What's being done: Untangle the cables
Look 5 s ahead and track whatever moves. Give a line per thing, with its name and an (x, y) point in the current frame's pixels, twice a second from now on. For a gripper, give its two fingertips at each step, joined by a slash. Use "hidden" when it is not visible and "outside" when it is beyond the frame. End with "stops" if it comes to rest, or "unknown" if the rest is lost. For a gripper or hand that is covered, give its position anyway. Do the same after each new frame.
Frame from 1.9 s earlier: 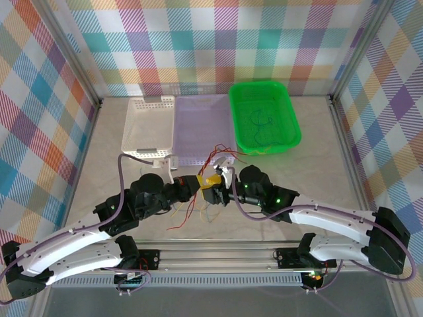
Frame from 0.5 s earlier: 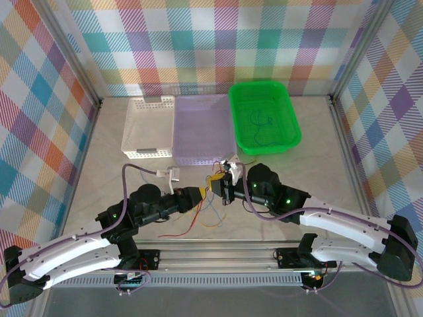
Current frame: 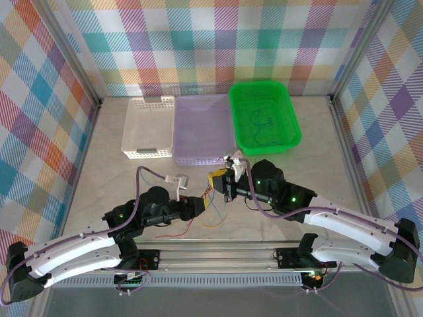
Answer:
red and yellow cable bundle: (204, 200) (206, 199) (208, 197) (208, 196) (207, 196) (207, 200) (204, 203) (198, 208) (188, 198) (186, 203) (185, 204)
blue cable: (205, 197) (202, 198) (200, 199) (200, 199) (200, 201) (199, 204) (198, 205) (200, 204) (232, 170) (267, 136) (269, 125)
blue cable: (181, 201) (181, 200) (181, 199) (181, 199) (181, 199) (181, 199) (181, 199) (183, 199) (195, 197) (199, 197) (200, 197)
robot's left gripper: (202, 201)/(207, 201) (193, 206)/(205, 210) (180, 196)/(202, 203) (174, 193)/(197, 192) (171, 190)/(195, 187) (176, 193)/(193, 182) (181, 191)/(190, 184) (181, 188)/(181, 188) (163, 187)/(163, 187) (150, 185)/(150, 185) (147, 185)/(148, 185)
robot's right gripper: (209, 176)/(209, 176) (211, 173)/(211, 173) (211, 176)/(211, 176) (210, 179)/(210, 179) (208, 182)/(208, 182) (206, 184)/(206, 184) (204, 188)/(204, 188) (205, 189)/(205, 189) (238, 149)/(238, 149) (279, 104)/(279, 104) (282, 90)/(282, 90)

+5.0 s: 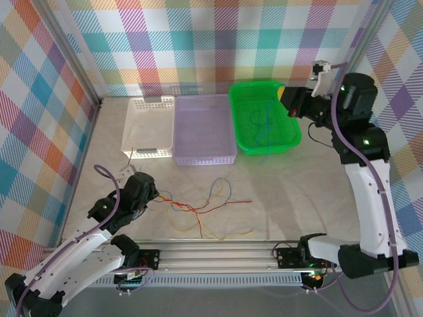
red and yellow cable bundle: (185, 204) (179, 196) (174, 190) (170, 187) (169, 187) (167, 188) (165, 190) (163, 195) stops
blue cable: (268, 125) (262, 120) (258, 124) (256, 128) stops
robot's left gripper: (148, 185)/(148, 185) (151, 173)/(151, 173) (153, 165)/(153, 165) (149, 159)/(149, 159) (148, 160)/(148, 159) (145, 158)/(145, 158) (148, 156)/(149, 156) (148, 158)/(149, 158) (144, 163)/(144, 163) stops
robot's right gripper: (281, 90)/(281, 90) (264, 84)/(264, 84) (264, 91)/(264, 91) (266, 103)/(266, 103) (261, 104)/(268, 106) (254, 104)/(266, 107) (234, 159)/(254, 157) (225, 192)/(246, 187) (220, 201)/(241, 195) (217, 194)/(231, 190) (222, 191)/(234, 188)

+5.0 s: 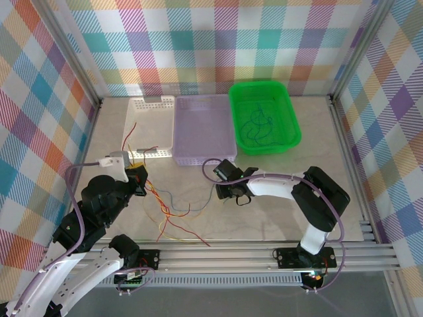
blue cable: (195, 197) (195, 197) (196, 196) (201, 188) (221, 167) (252, 127) (272, 89) (270, 69) (259, 93) (249, 113) (247, 122)
robot's right gripper: (222, 191)/(234, 188) (227, 188)/(229, 188) (229, 190)/(229, 190) (233, 175)/(233, 175) (248, 146)/(248, 146) (274, 108)/(274, 108) (287, 59)/(287, 59) (295, 33)/(295, 33) (295, 35)/(295, 35) (280, 71)/(280, 71) (283, 104)/(283, 104)

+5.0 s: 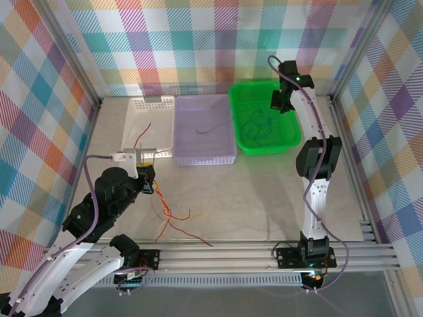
red and yellow cable bundle: (164, 197) (165, 197) (165, 197) (165, 197) (165, 197) (165, 197) (165, 197) (165, 197) (165, 197) (175, 191) (186, 183)
blue cable: (247, 122) (247, 125) (247, 125) (248, 124) (248, 124) (248, 124) (249, 124) (251, 122) (259, 123) (262, 125) (263, 129)
robot's left gripper: (151, 164)/(152, 164) (153, 164)/(153, 164) (152, 164)/(153, 164) (152, 164)/(152, 164) (152, 164)/(152, 164) (152, 164)/(153, 164) (152, 164)/(152, 164) (153, 164)/(153, 164) (152, 164)/(153, 164) (156, 160)/(156, 160) (173, 150)/(173, 150)
robot's right gripper: (282, 107)/(282, 107) (271, 112)/(281, 114) (216, 116)/(229, 109) (213, 126)/(222, 114) (214, 128)/(220, 115) (219, 131)/(224, 118) (222, 118)/(226, 108) (226, 112)/(226, 112) (237, 86)/(237, 86) (265, 106)/(265, 106) (249, 114)/(262, 115)

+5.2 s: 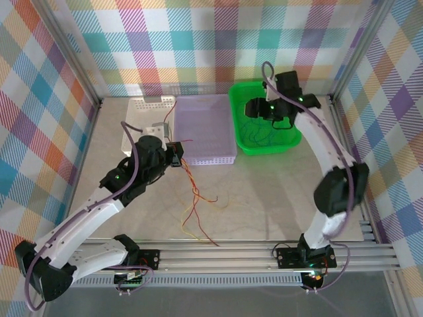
red and yellow cable bundle: (191, 180) (205, 173) (213, 171) (224, 166) (227, 164) (223, 166) (220, 166) (219, 167) (217, 169) stops
robot's left gripper: (180, 144)/(180, 144) (197, 133)/(197, 133) (205, 134)/(205, 134) (200, 140)/(218, 139) (208, 184)/(223, 187) (213, 180)/(226, 182) (215, 180)/(225, 180) (221, 178)/(221, 178) (217, 180)/(217, 180) (213, 179)/(213, 179) (212, 178)/(212, 178)
robot's right gripper: (247, 111)/(261, 113) (214, 173)/(223, 170) (212, 175)/(213, 175) (223, 166)/(223, 166) (227, 164)/(227, 164) (223, 167)/(223, 167) (221, 167)/(221, 167) (219, 168)/(219, 168) (218, 169)/(221, 169) (217, 175)/(221, 175) (213, 178)/(215, 178)

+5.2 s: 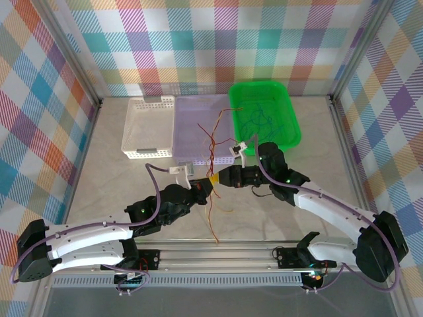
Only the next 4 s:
red and yellow cable bundle: (214, 170) (206, 170) (196, 170) (195, 174) (202, 179) (202, 178) (201, 179) (201, 184) (205, 191)
robot's left gripper: (211, 178)/(211, 178) (208, 178)/(208, 178) (195, 179)/(195, 179) (191, 183)/(191, 183) (199, 185)/(199, 185) (198, 183)/(198, 183) (200, 183)/(200, 183) (198, 184)/(198, 184) (194, 187)/(194, 187)
robot's right gripper: (213, 178)/(214, 178) (216, 177)/(216, 177) (233, 170)/(233, 170) (217, 180)/(222, 178) (203, 189)/(209, 186) (200, 184)/(204, 182) (201, 180)/(205, 178) (204, 178)/(204, 178) (228, 170)/(228, 170)

